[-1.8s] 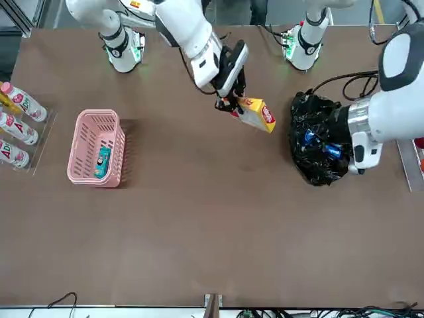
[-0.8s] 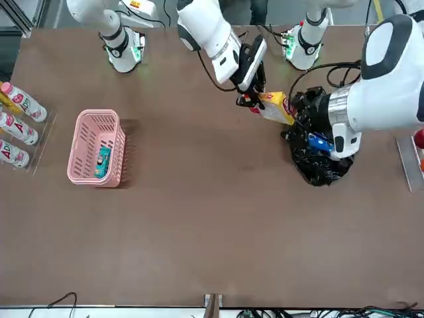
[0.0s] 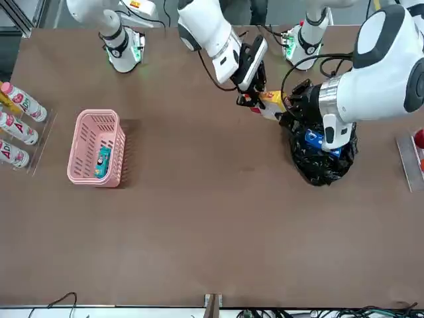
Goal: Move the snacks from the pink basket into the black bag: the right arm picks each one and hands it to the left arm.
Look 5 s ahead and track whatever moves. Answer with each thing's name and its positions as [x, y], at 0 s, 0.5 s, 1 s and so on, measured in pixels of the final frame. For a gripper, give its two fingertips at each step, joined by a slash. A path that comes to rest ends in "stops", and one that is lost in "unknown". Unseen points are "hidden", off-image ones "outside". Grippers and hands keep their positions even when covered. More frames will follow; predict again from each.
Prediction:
yellow wafer box: [274, 106] [276, 105] [279, 111] [306, 128] [324, 125] [342, 125] [339, 124] [333, 127] [325, 129] [331, 131] [337, 133]
left gripper: [261, 108]/[265, 93] [260, 111]/[267, 89] [256, 115]/[271, 87] [247, 128]/[264, 100] [190, 150]/[212, 128] [138, 166]/[161, 151] [102, 170]/[121, 160] [97, 167]/[107, 159] [96, 164]/[101, 157] [98, 163]/[102, 154] [100, 162]/[105, 152]
right gripper: [278, 117]/[288, 100] [278, 115]/[287, 100] [290, 121]/[297, 104] [320, 138]/[326, 122] [338, 137]/[343, 124] [358, 135]/[363, 124] [357, 135]/[362, 124] [351, 136]/[354, 125] [343, 137]/[345, 125] [345, 143]/[343, 119] [353, 147]/[350, 116]

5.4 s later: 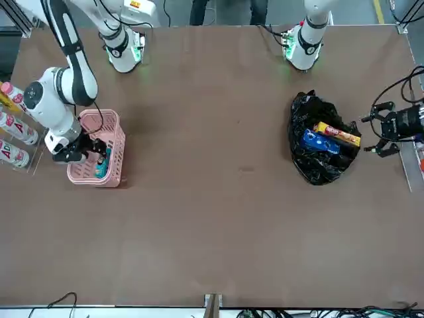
left gripper: [102, 163]/[107, 152] [103, 164]/[108, 154] [103, 164]/[109, 155] [103, 164]/[109, 154] [102, 164]/[109, 155] [102, 164]/[109, 156] [101, 164]/[109, 157] [100, 164]/[109, 158] stops
right gripper: [364, 150]/[361, 120] [371, 151]/[375, 122] [372, 150]/[379, 136] [364, 147]/[369, 142] [360, 140]/[363, 135] [361, 132]/[364, 125] [362, 124]/[364, 115] [365, 124]/[367, 115] [369, 125]/[370, 117] [372, 126]/[373, 117] [374, 126]/[376, 117]

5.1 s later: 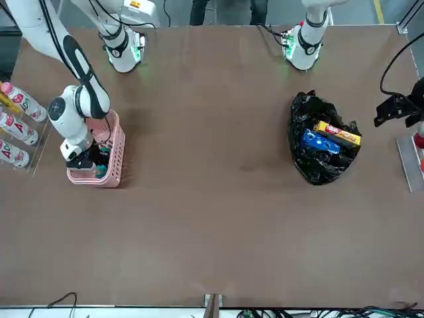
teal snack box: [103, 162] [103, 162] [100, 160] [94, 152] [86, 143] [89, 136] [107, 133] [124, 130] [164, 128] [208, 125] [235, 121]
left gripper: [97, 162]/[109, 161] [97, 162]/[109, 161] [95, 160]/[107, 158] [91, 152]/[100, 150] [87, 144]/[93, 140] [92, 138]/[96, 133] [109, 137]/[112, 132] [126, 135]/[129, 130] [162, 132]/[167, 125] [203, 129]/[211, 119] [229, 126]/[238, 114]
right gripper: [375, 126]/[377, 117] [378, 126]/[380, 117] [378, 125]/[380, 116] [378, 124]/[381, 115] [379, 124]/[381, 115] [377, 126]/[379, 117] [372, 132]/[372, 124] [367, 138]/[366, 131] [350, 141]/[349, 134] [330, 143]/[329, 136] [312, 139]/[311, 132]

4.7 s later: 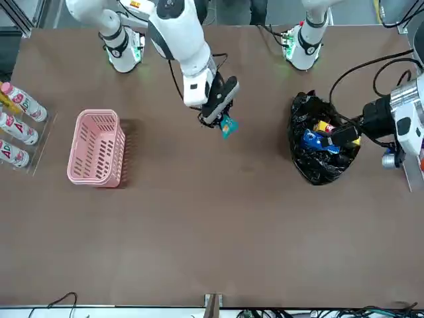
teal snack box: [226, 124] [241, 120] [256, 115] [269, 112] [272, 110] [273, 109] [274, 109] [277, 108] [287, 111] [306, 116] [320, 121]
left gripper: [219, 128]/[229, 117] [235, 124]/[244, 112] [250, 121]/[260, 108] [263, 118]/[273, 104] [266, 116]/[276, 102] [266, 115]/[276, 101] [266, 115]/[276, 101] [266, 121]/[281, 97] [265, 127]/[282, 99] [234, 143]/[256, 117] [181, 151]/[207, 132]
right gripper: [322, 144]/[321, 137] [305, 135]/[305, 128] [287, 127]/[288, 119] [275, 121]/[276, 112] [279, 123]/[281, 110] [280, 122]/[282, 110] [281, 121]/[284, 110] [284, 120]/[287, 108] [293, 121]/[297, 109] [315, 126]/[318, 115] [329, 131]/[332, 120]

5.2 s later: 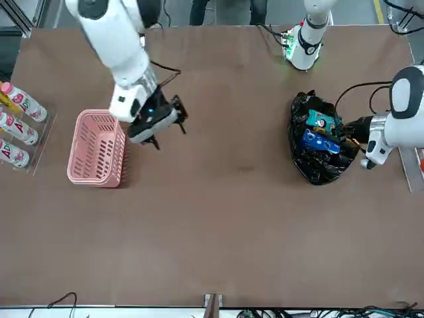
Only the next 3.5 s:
teal snack box: [323, 122] [320, 127] [316, 133] stops
left gripper: [159, 149]/[185, 134] [117, 151]/[131, 140] [75, 154]/[77, 146] [68, 128]/[68, 121] [66, 123]/[67, 116] [63, 122]/[64, 114] stops
right gripper: [332, 132]/[335, 121] [331, 137]/[333, 127] [331, 142]/[332, 133] [360, 143]/[360, 137] [380, 133]/[378, 125] [372, 115]/[371, 106] [366, 103]/[364, 95] [366, 99]/[365, 91]

